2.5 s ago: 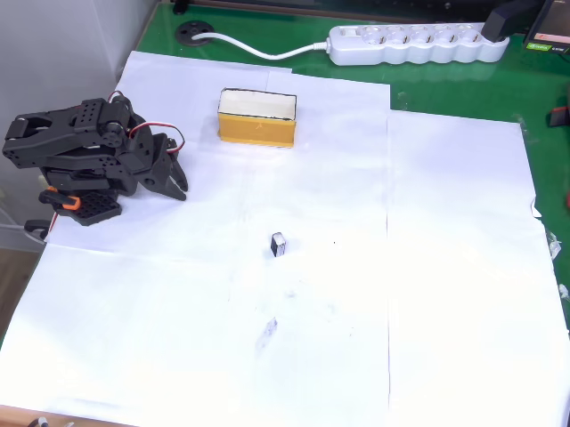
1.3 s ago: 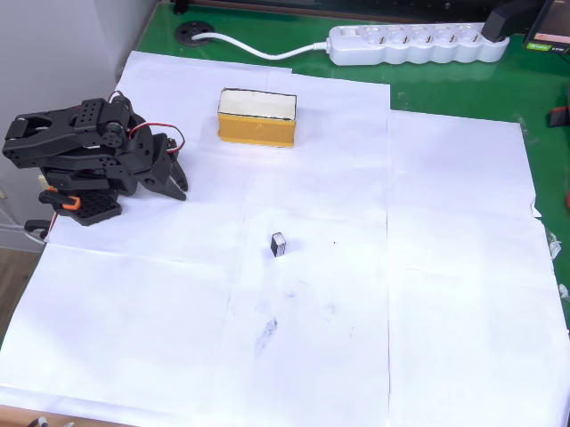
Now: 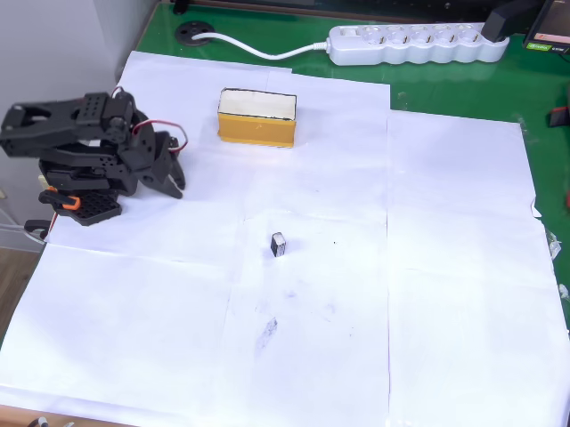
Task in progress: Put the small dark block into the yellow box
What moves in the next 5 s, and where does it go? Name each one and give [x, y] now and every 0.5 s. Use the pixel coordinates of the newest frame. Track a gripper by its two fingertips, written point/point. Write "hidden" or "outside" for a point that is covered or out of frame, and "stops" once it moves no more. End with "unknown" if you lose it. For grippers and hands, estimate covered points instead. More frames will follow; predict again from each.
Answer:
black robot gripper: [182, 197]/[183, 189] [220, 181]/[238, 162] [252, 202]/[284, 185] [263, 221]/[295, 191] [276, 246]/[283, 216] [273, 259]/[281, 230] [282, 250]/[288, 222] [277, 257]/[284, 229] [278, 258]/[284, 233] [281, 258]/[285, 236] [282, 258]/[285, 240]

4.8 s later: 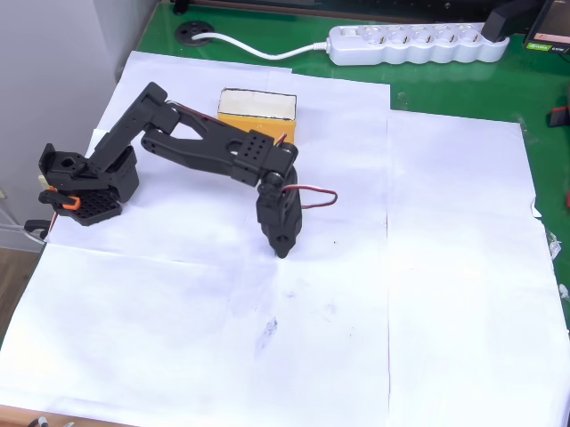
small dark block: [278, 245] [280, 247] [279, 214] [274, 128] [269, 94] [265, 95] [262, 100] [262, 109] [261, 117] stops
black robot gripper: [282, 258]/[285, 238] [282, 257]/[284, 242] [280, 221]/[282, 210] [273, 134]/[277, 126] [269, 100]/[272, 92] [266, 101]/[267, 92] [255, 109]/[257, 99] [235, 127]/[237, 117] [215, 147]/[218, 136] [201, 172]/[203, 161] [186, 197]/[188, 187]

